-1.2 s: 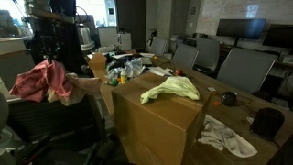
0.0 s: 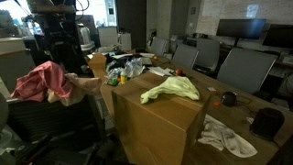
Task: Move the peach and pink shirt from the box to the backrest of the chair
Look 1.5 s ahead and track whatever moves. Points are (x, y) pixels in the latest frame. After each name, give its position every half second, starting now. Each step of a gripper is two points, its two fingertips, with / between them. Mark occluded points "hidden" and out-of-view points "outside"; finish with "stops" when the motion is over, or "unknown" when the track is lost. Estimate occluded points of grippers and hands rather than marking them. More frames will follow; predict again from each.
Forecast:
gripper: (76, 54)/(56, 59) (98, 37)/(80, 46) (124, 29)/(105, 38) unknown

